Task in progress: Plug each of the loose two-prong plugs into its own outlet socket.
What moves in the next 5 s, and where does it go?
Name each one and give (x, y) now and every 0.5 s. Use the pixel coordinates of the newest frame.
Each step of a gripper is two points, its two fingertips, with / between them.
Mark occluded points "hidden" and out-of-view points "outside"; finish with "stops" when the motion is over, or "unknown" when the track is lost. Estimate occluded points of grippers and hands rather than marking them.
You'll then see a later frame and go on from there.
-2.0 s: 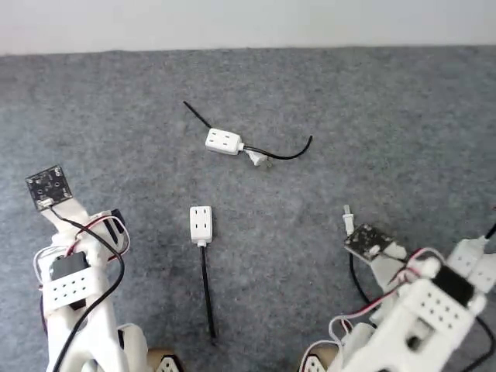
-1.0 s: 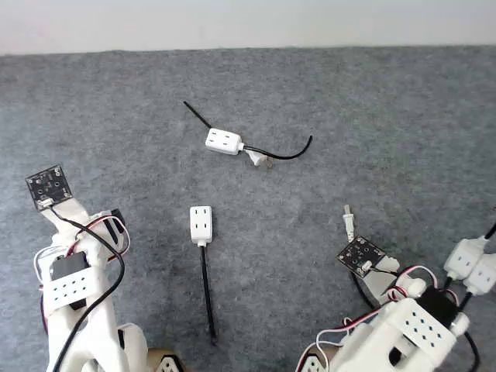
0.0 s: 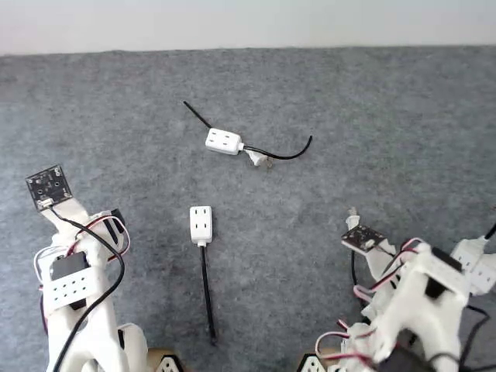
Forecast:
white two-prong plug with black cord: (357, 253) (357, 255) (365, 217) (367, 178) (343, 148) (332, 139) (316, 134) (311, 132) (333, 144) (343, 147) (352, 150)
right gripper: (372, 308)/(382, 300) (388, 299)/(397, 293) (399, 250)/(407, 245) (400, 204)/(409, 199) (365, 167)/(374, 161) (343, 150)/(354, 145) (332, 131)/(347, 127) (317, 140)/(336, 135) (334, 148)/(352, 143) (350, 145)/(367, 142) (365, 142)/(382, 141)

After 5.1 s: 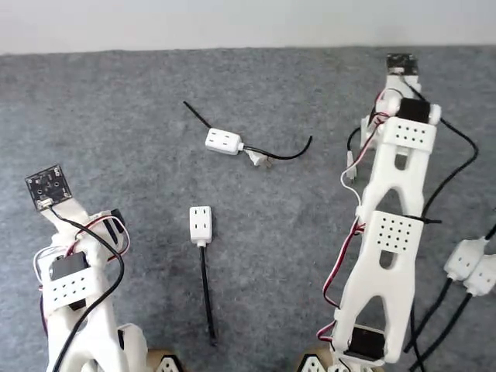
white two-prong plug with black cord: (354, 150) (344, 150) (336, 150) (336, 151) (336, 151) (338, 152) (339, 149) (336, 147) (336, 150) hidden (327, 160)
right gripper: (368, 141)/(385, 141) (348, 149)/(365, 147) (332, 157)/(349, 153) (332, 161)/(349, 157) (332, 157)/(349, 153) (330, 162)/(347, 159) (327, 166)/(343, 161) (325, 168)/(342, 162) (325, 173)/(341, 167) (324, 182)/(340, 176) (322, 166)/(338, 159)

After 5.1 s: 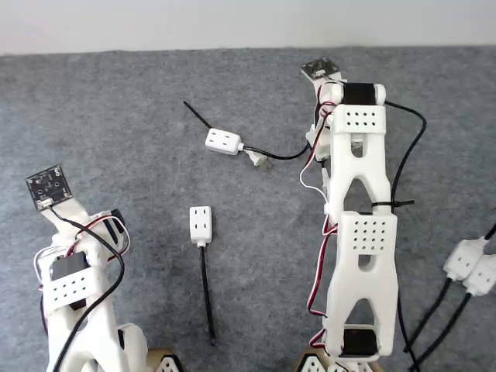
white two-prong plug with black cord: (327, 160) (330, 164) hidden hidden hidden (337, 171) (357, 175) (363, 174) (368, 173) (372, 172) hidden
right gripper: (322, 163)/(337, 156) (328, 185)/(344, 179) (313, 191)/(328, 185) (316, 180)/(332, 173) (321, 183)/(337, 176) (328, 186)/(343, 180) (338, 191)/(353, 186) (340, 192)/(355, 187) (342, 193)/(357, 188) (351, 192)/(367, 188) (384, 191)/(400, 187)

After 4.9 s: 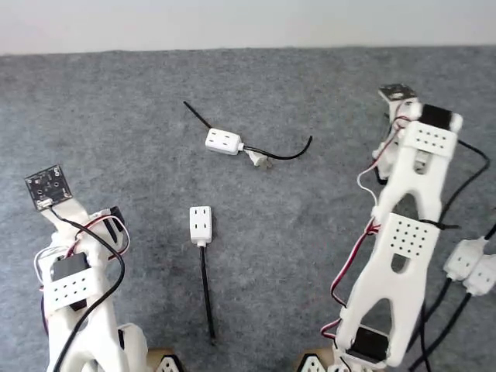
white two-prong plug with black cord: hidden (427, 164) (426, 165) (424, 161) (415, 155) (414, 156) (414, 156) (415, 155) (417, 155) (422, 156) (427, 158)
right gripper: (384, 189)/(399, 185) (386, 197)/(402, 192) (409, 177)/(425, 175) (417, 189)/(434, 188) (405, 196)/(421, 198) (411, 172)/(427, 175) (412, 172)/(428, 175) (405, 182)/(422, 185) (402, 190)/(418, 193) (409, 190)/(425, 192) (416, 189)/(431, 191)

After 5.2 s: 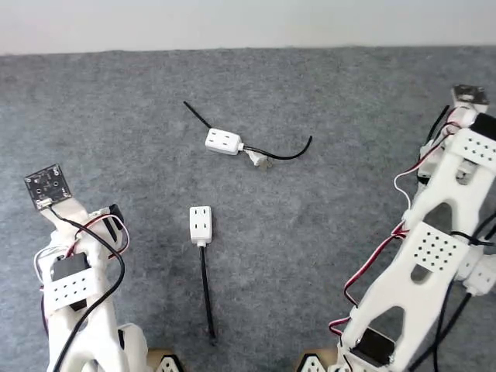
white two-prong plug with black cord: (429, 158) (429, 158) hidden hidden hidden hidden hidden (401, 126) (323, 123) (233, 181) (208, 202)
left gripper: (97, 243)/(109, 235) (97, 243)/(109, 235) (97, 243)/(109, 235) (97, 243)/(109, 235) (97, 243)/(109, 235) (98, 243)/(111, 236) (101, 246)/(114, 239) (105, 248)/(117, 242) (113, 251)/(125, 249) (130, 255)/(143, 258) (139, 260)/(152, 267)
right gripper: (419, 188)/(434, 191) (416, 187)/(432, 188) (412, 189)/(427, 190) (412, 190)/(426, 191) (413, 192)/(424, 193) (412, 189)/(422, 190) (408, 177)/(418, 178) (394, 168)/(404, 168) (332, 178)/(344, 174) (268, 229)/(277, 220) (247, 248)/(255, 239)

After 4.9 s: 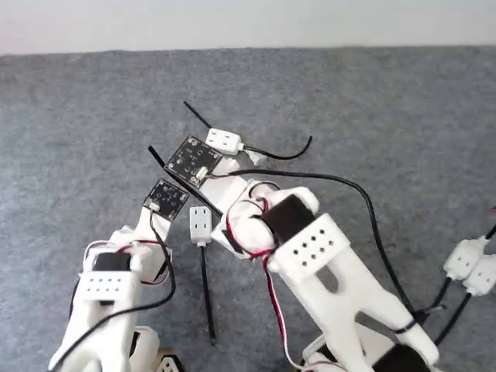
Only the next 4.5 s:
white two-prong plug with black cord: (208, 203) (209, 197) (211, 210) (215, 212) (214, 209) (210, 212) (214, 217) (211, 210) (209, 203) (207, 197)
left gripper: (140, 262)/(153, 269) (136, 252)/(148, 259) (138, 254)/(150, 262) (143, 263)/(155, 271) (137, 255)/(150, 262) (137, 252)/(149, 260) (146, 267)/(157, 276) (132, 253)/(143, 257) (117, 239)/(130, 238) (105, 228)/(119, 222)
right gripper: (247, 249)/(255, 239) (246, 246)/(254, 237) (241, 252)/(250, 243) (238, 250)/(247, 241) (234, 247)/(243, 239) (231, 251)/(240, 242) (229, 251)/(238, 242) (222, 242)/(231, 234) (215, 233)/(225, 226) (209, 226)/(219, 219)

